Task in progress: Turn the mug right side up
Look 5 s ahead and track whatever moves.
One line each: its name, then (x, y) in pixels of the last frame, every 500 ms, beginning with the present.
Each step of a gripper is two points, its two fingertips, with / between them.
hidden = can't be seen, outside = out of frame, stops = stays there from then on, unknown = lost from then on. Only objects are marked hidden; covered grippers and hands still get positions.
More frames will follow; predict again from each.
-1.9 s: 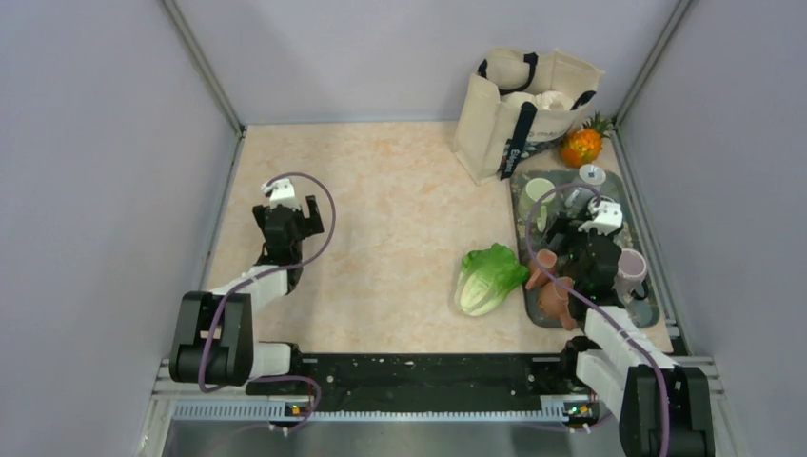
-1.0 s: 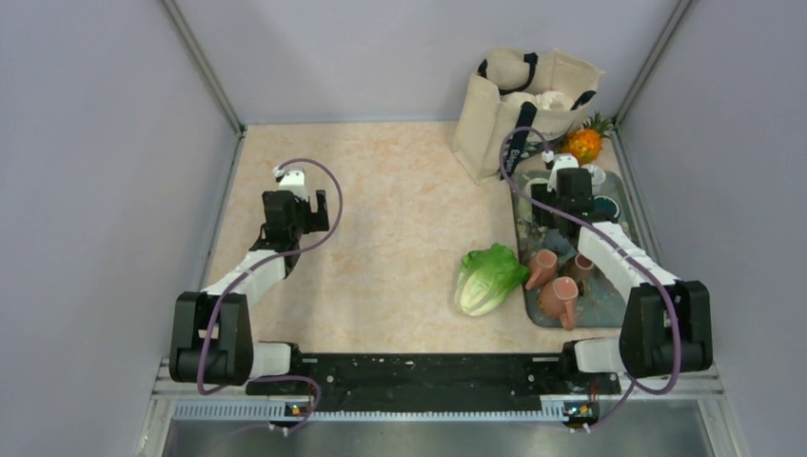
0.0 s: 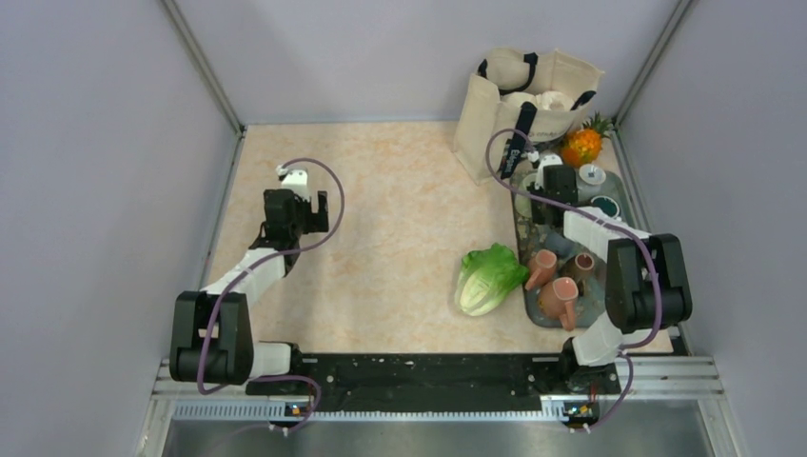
light green mug: (531, 196) (498, 160) (456, 148) (426, 148) (412, 146) (357, 167) (275, 194) stops
robot's left gripper: (289, 211)/(323, 212) (337, 166)/(362, 176) (400, 154)/(415, 162) (410, 155)/(419, 159) (417, 154)/(418, 155) (356, 171)/(358, 171) (281, 195)/(283, 196) (276, 205)/(277, 206) (274, 196)/(287, 206) (284, 174)/(303, 186) (307, 208)/(324, 219)
robot's right gripper: (536, 212)/(539, 211) (516, 169)/(519, 169) (445, 169)/(447, 168) (423, 170)/(424, 170) (412, 170)/(413, 170) (403, 187)/(423, 189) (414, 196)/(442, 190) (435, 203)/(468, 193) (502, 187)/(542, 188) (525, 225)/(564, 233) (538, 249)/(567, 257)

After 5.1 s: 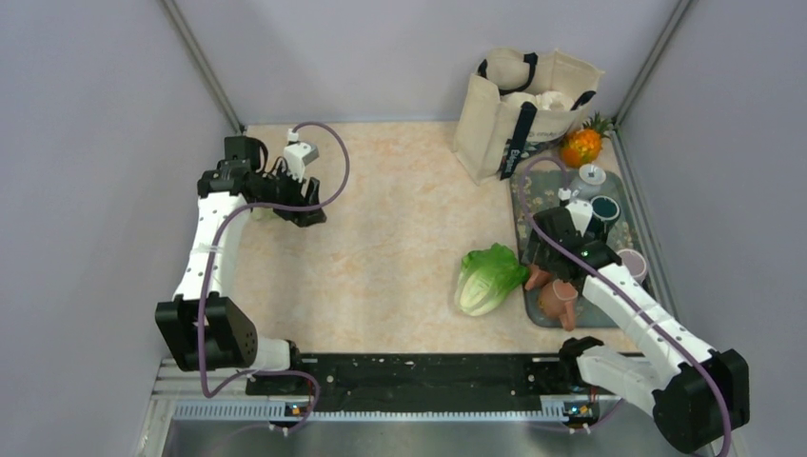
small salmon-pink mug: (542, 268) (539, 263) (534, 236) (531, 214) (529, 209) (527, 197) (500, 173) (458, 153) (443, 153) (415, 158) (365, 175)
robot's left gripper: (309, 207)/(326, 218) (311, 207)/(327, 218) (311, 207)/(327, 218) (310, 207)/(326, 218) (311, 207)/(327, 218) (311, 207)/(327, 218) (347, 189)/(362, 198) (403, 173)/(412, 181) (431, 167)/(437, 171) (427, 172)/(428, 173) (338, 188)/(340, 189)
robot's right gripper: (534, 254)/(563, 262) (534, 249)/(553, 254) (530, 211)/(548, 215) (519, 194)/(553, 197) (523, 213)/(543, 217) (532, 223)/(534, 224) (500, 175)/(503, 175) (445, 173)/(446, 173) (430, 180)/(431, 180) (415, 184)/(428, 185) (418, 204)/(443, 202)

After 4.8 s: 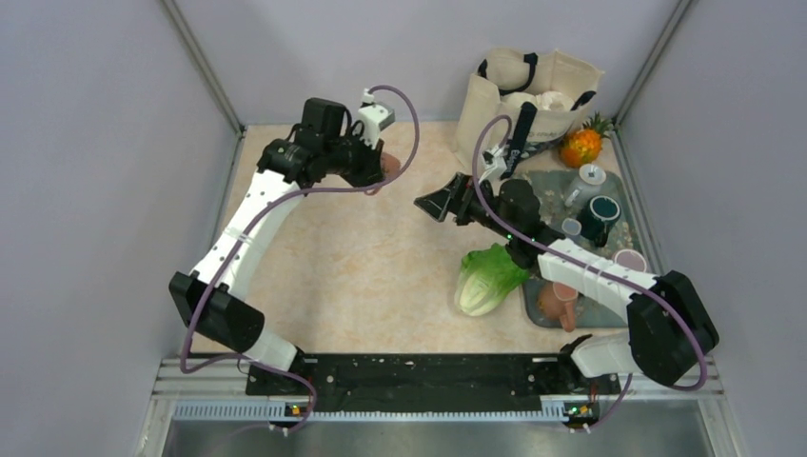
small salmon-pink mug: (382, 167) (339, 186) (317, 196) stops
small grey-blue mug: (564, 234) (564, 234) hidden (564, 234) (564, 234) (561, 231) (553, 226) (533, 208) (489, 177) (469, 161) (458, 156)
robot's left gripper: (381, 176)/(382, 177) (326, 192)/(328, 193) (321, 202)/(322, 203) (314, 183)/(329, 195) (319, 175)/(338, 190) (328, 187)/(346, 201) (330, 187)/(347, 201) (364, 191)/(380, 203) (431, 189)/(442, 199) (442, 166)/(451, 175) (454, 168)/(455, 169)
robot's right gripper: (416, 200)/(437, 200) (426, 209)/(455, 206) (445, 212)/(479, 208) (499, 194)/(539, 196) (551, 213)/(590, 223) (551, 230)/(582, 236) (551, 226)/(572, 230) (530, 205)/(551, 210) (483, 168)/(497, 174) (470, 153)/(478, 158) (459, 148)/(463, 153)

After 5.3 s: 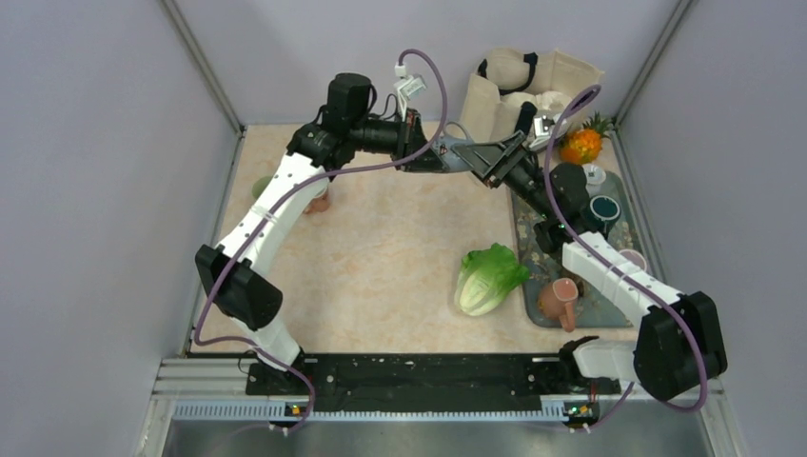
small grey-blue mug: (451, 153) (396, 170) (327, 206) (260, 244) stops
pale blue-white footed mug: (585, 186) (585, 186) (585, 186) (585, 186) (585, 186) (585, 186) hidden hidden hidden hidden (525, 164)
robot's left gripper: (447, 166)/(448, 167) (398, 175)/(400, 176) (295, 246)/(297, 248) (265, 254)/(268, 255) (266, 250)/(269, 252) (265, 239)/(279, 245) (269, 218)/(286, 225) (277, 217)/(293, 224) (277, 214)/(293, 221) (285, 211)/(303, 219) (344, 177)/(361, 189)
robot's right gripper: (453, 147)/(456, 153) (441, 171)/(456, 182) (458, 187)/(486, 191) (461, 195)/(491, 196) (465, 197)/(496, 198) (521, 184)/(557, 192) (565, 189)/(585, 198) (565, 197)/(581, 204) (574, 195)/(577, 196) (567, 204)/(570, 205) (514, 183)/(516, 184)

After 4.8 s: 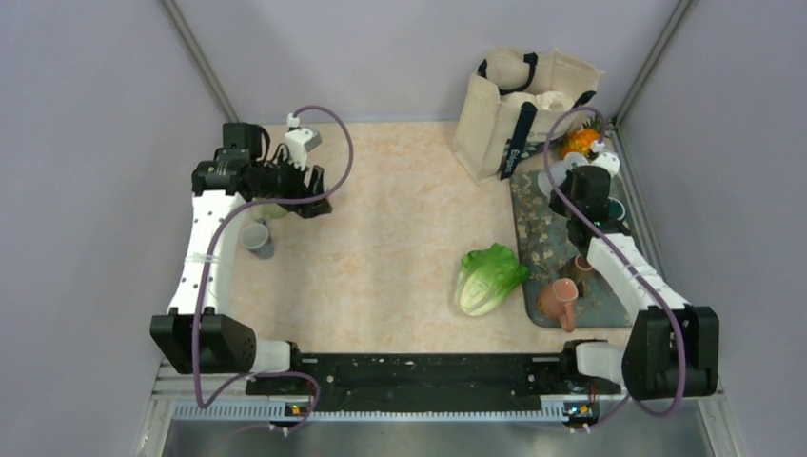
pale blue-white footed mug: (562, 175) (483, 151) (429, 146) (418, 139) (372, 156) (308, 215) (289, 233) stops
dark green mug: (603, 220) (603, 220) (603, 220) (603, 220) (603, 220) (603, 220) (603, 220) (603, 220) (599, 219) (589, 215) (578, 210)
robot's left gripper: (313, 197)/(331, 208) (380, 167)/(394, 174) (407, 157)/(415, 158) (415, 152)/(415, 152) (372, 167)/(374, 167) (306, 244)/(309, 246) (295, 245)/(297, 247) (293, 220)/(308, 232) (309, 206)/(326, 217) stops
robot's right gripper: (555, 192)/(557, 193) (476, 171)/(478, 171) (428, 169)/(429, 170) (411, 165)/(412, 165) (395, 191)/(410, 194) (425, 204)/(455, 200) (443, 208)/(477, 203) (511, 190)/(550, 197) (606, 198)/(640, 220) (578, 194)/(605, 210) (570, 192)/(601, 201)

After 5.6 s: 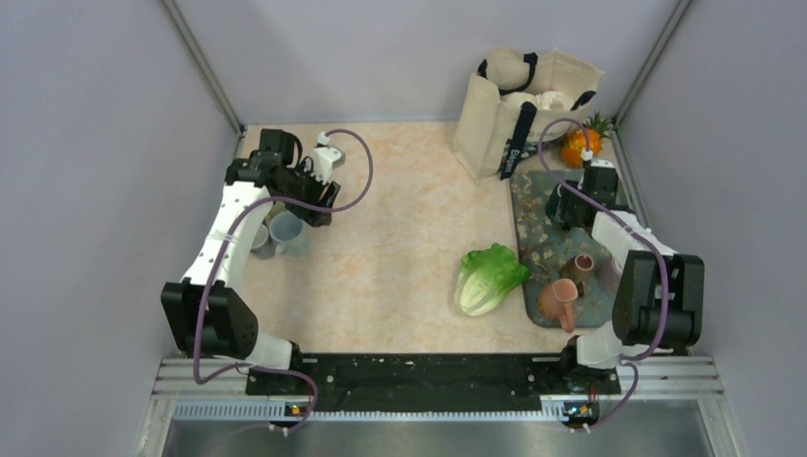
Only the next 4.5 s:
dark green mug: (566, 205) (548, 185) (526, 163) (461, 153) (435, 152) (393, 149) (372, 160) (372, 169) stops
robot's left gripper: (314, 209)/(330, 222) (314, 209)/(330, 222) (340, 197)/(360, 208) (411, 163)/(422, 172) (424, 164)/(426, 165) (403, 151)/(405, 152) (371, 176)/(373, 177) (370, 180)/(372, 181) (369, 172)/(376, 184) (366, 148)/(383, 168)
robot's right gripper: (562, 215)/(583, 219) (573, 219)/(576, 219) (559, 195)/(562, 196) (461, 178)/(463, 177) (426, 180)/(427, 180) (413, 189)/(431, 186) (435, 201)/(464, 195) (444, 202)/(475, 194) (456, 199)/(493, 192) (548, 198)/(586, 216)

